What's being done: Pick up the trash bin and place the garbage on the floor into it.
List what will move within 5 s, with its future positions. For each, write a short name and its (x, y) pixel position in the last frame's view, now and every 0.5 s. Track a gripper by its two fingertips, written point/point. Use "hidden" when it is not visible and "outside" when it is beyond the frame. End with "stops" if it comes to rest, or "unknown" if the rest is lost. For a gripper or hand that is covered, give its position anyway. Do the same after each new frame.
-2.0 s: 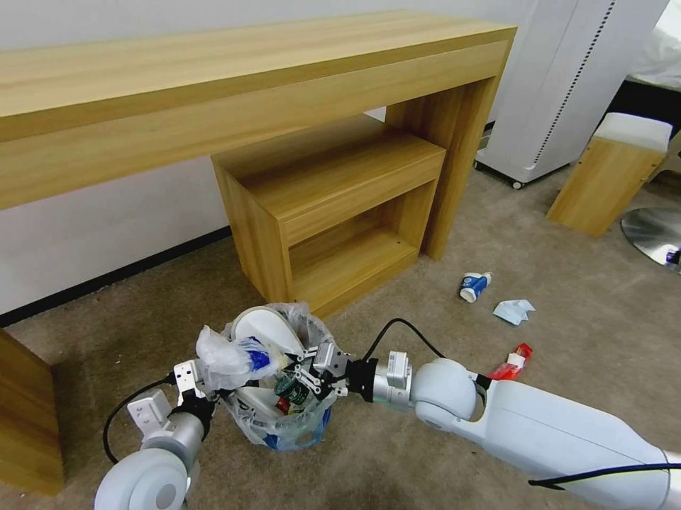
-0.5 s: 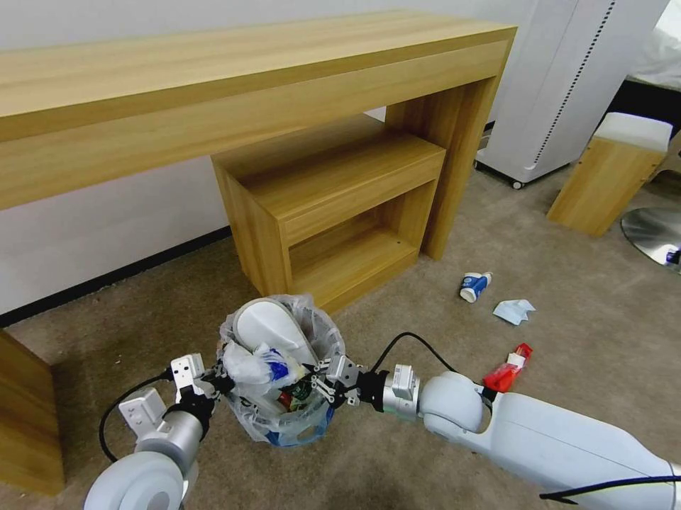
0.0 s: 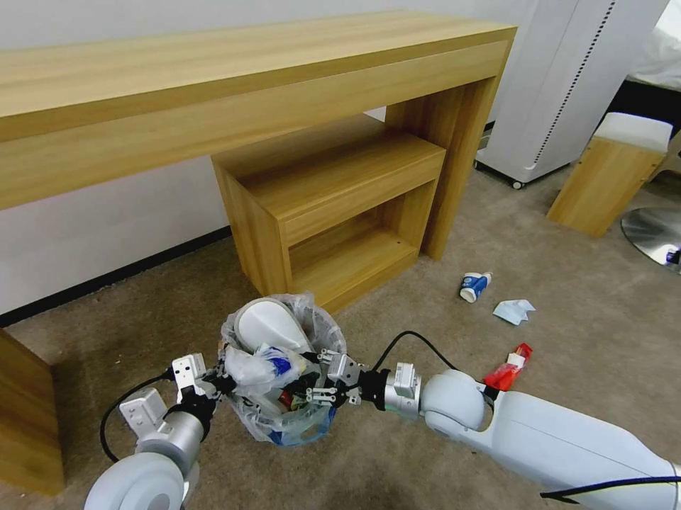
crumpled white and blue plastic bag: (263, 368) (268, 375) (266, 382) (265, 381) (264, 380) (264, 379) stops
robot's right gripper: (295, 357)/(284, 385) (305, 344)/(287, 395) (297, 332)/(275, 384) (294, 289)/(262, 334) (360, 251)/(323, 278) (438, 258)/(399, 277) (480, 294)/(440, 311) (491, 334)/(452, 352) (502, 364)/(461, 378) (500, 390)/(458, 399) (493, 402)/(451, 406)

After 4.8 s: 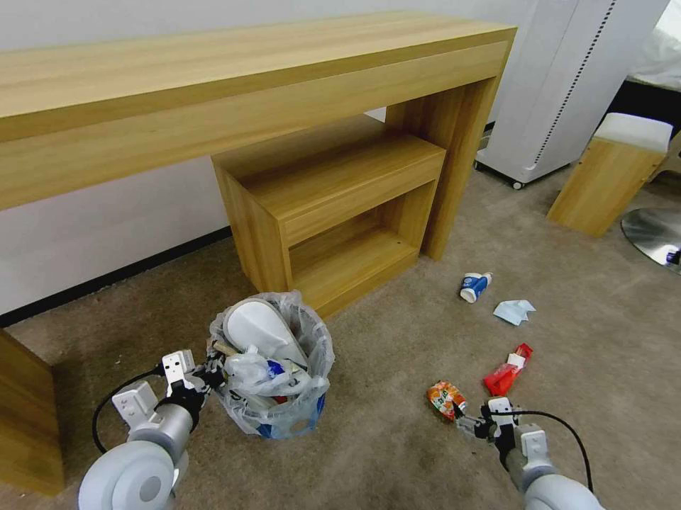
crushed orange can: (447, 401) (447, 401) (447, 401) (447, 401) (447, 401) (447, 401) (447, 401) (447, 401) (446, 400) (451, 391) (460, 378)
robot's right gripper: (495, 398)/(453, 404) (492, 406)/(450, 401) (488, 410)/(448, 402) (484, 423)/(445, 414) (470, 423)/(433, 413) (469, 418)/(433, 406) (472, 418)/(439, 404) (464, 418)/(432, 405) (462, 412)/(430, 398) (461, 411)/(430, 397) (453, 405)/(439, 399)

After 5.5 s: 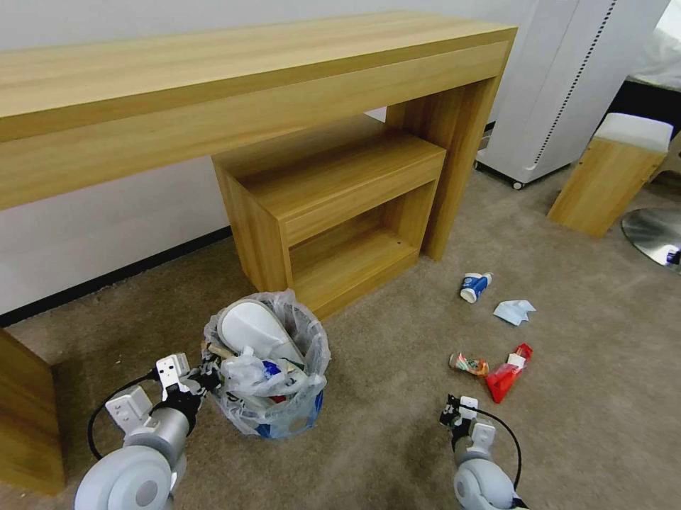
robot's right gripper: (450, 397)/(450, 396) (471, 391)/(447, 389) (482, 370)/(446, 374) (482, 376)/(447, 382) (494, 374)/(460, 383) (490, 366)/(458, 379) (495, 379)/(465, 393) (497, 378)/(467, 393) (495, 373)/(465, 388) (493, 372)/(465, 388) (492, 368)/(464, 384)

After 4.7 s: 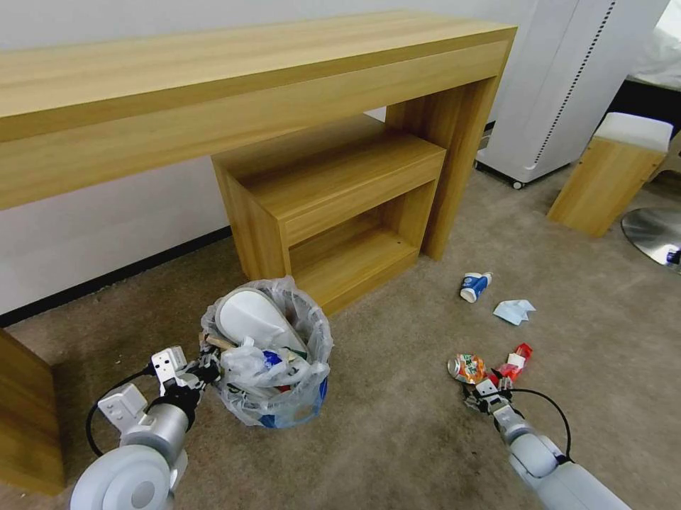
robot's right gripper: (493, 370)/(464, 386) (489, 369)/(462, 385) (485, 366)/(458, 382) (484, 363)/(457, 379) (479, 364)/(463, 374) (479, 363)/(466, 372) (493, 354)/(465, 373) (485, 343)/(459, 364) (474, 335)/(450, 359) (470, 337)/(448, 360) (466, 350)/(446, 374)

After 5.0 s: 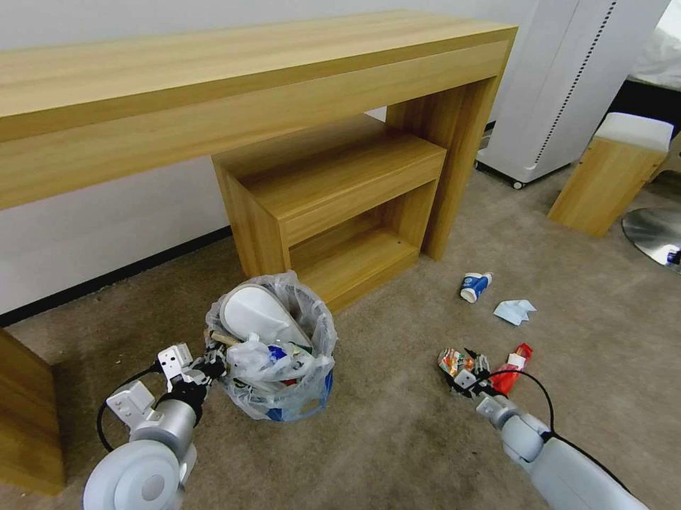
blue trash bin with plastic liner: (272, 347) (273, 347) (273, 348) (274, 348) (274, 348) (274, 348) (272, 350) (272, 354) (277, 362) (286, 374) (293, 380)
crumpled white and blue plastic bag: (265, 360) (266, 360) (266, 361) (266, 361) (267, 361) (267, 360) (265, 362) (265, 366) (269, 373) (277, 383) (284, 388)
crushed orange can: (456, 363) (456, 364) (456, 364) (455, 364) (455, 363) (455, 361) (460, 357) (464, 335) (457, 304) (432, 272) (389, 276)
robot's left gripper: (225, 342)/(226, 341) (226, 341)/(226, 341) (226, 342)/(227, 342) (226, 342)/(227, 342) (225, 342)/(226, 342) (227, 342)/(228, 342) (226, 343)/(227, 343) (224, 349)/(225, 348) (230, 353)/(231, 353) (240, 362)/(241, 362) (245, 365)/(246, 364)
robot's right gripper: (466, 350)/(446, 374) (463, 353)/(444, 377) (468, 356)/(450, 380) (466, 356)/(448, 380) (457, 357)/(444, 374) (454, 363)/(452, 365) (455, 362)/(455, 362) (464, 339)/(464, 339) (453, 306)/(453, 307) (426, 271)/(426, 271) (385, 278)/(384, 278)

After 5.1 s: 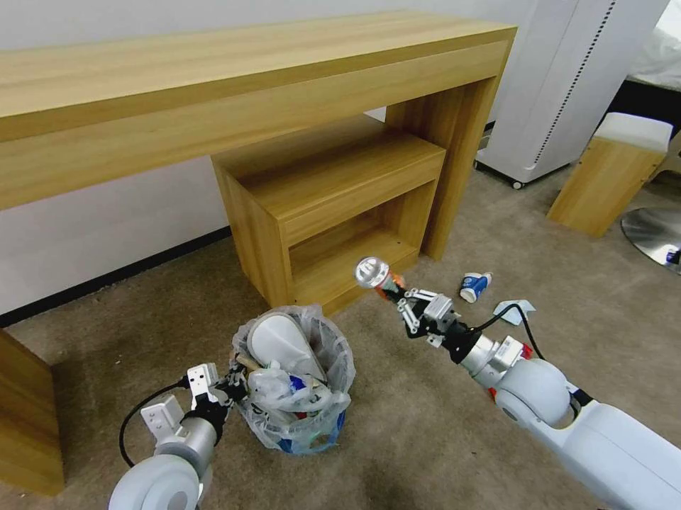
blue trash bin with plastic liner: (295, 381) (298, 385) (296, 383) (293, 379) (291, 375) (289, 374) (288, 375) (285, 377) (283, 377) (281, 373) (280, 367)
crumpled white and blue plastic bag: (285, 389) (290, 392) (288, 391) (285, 388) (282, 384) (280, 383) (278, 385) (277, 387) (275, 388) (274, 385) (273, 380)
crushed orange can: (380, 278) (328, 295) (286, 318) (273, 332) (268, 344) (269, 352) (274, 357) (277, 358) (278, 357) (275, 354) (275, 348)
robot's left gripper: (247, 366)/(248, 365) (252, 367)/(253, 367) (251, 368)/(251, 367) (244, 365)/(245, 365) (242, 359)/(243, 359) (240, 357)/(241, 357) (240, 358)/(241, 357) (239, 361)/(239, 361) (236, 363)/(237, 362) (234, 361)/(234, 361) (230, 353)/(231, 353)
robot's right gripper: (374, 285)/(374, 285) (330, 301)/(330, 301) (285, 325)/(285, 325) (263, 343)/(263, 344) (267, 351)/(267, 351) (266, 363)/(266, 363) (275, 367)/(272, 374) (286, 342)/(265, 381) (295, 326)/(265, 377) (328, 263)/(288, 300) (401, 238)/(356, 253)

